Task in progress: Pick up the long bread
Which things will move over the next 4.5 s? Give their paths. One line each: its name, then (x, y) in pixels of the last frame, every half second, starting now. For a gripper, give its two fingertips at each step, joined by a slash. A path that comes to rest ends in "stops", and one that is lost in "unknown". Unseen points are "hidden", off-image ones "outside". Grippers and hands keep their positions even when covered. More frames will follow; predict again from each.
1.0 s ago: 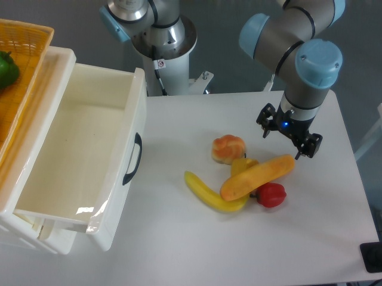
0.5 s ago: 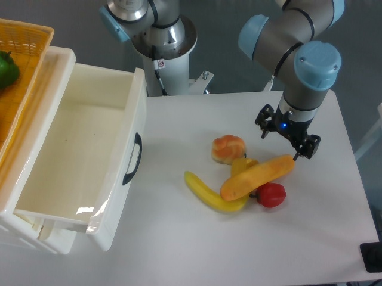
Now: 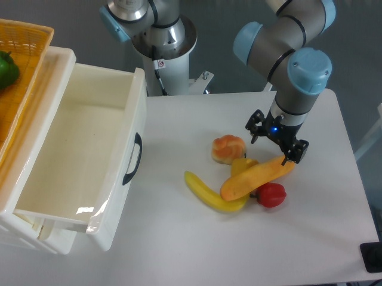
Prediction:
long bread: (257, 178) (257, 178) (255, 178) (252, 178) (249, 178) stops
round knotted bun: (229, 149) (229, 149) (228, 148) (226, 145) (224, 143) stops
yellow bell pepper: (244, 170) (244, 170) (242, 168) (238, 166) (234, 163) (234, 161) stops
gripper: (283, 162)/(255, 142) (269, 164)/(243, 144) (260, 175)/(235, 154) (259, 179)/(236, 160) (248, 175)/(242, 170) (247, 181)/(235, 172) (250, 197)/(227, 181) (255, 196)/(228, 177) (250, 191)/(225, 173) (244, 190)/(219, 171)

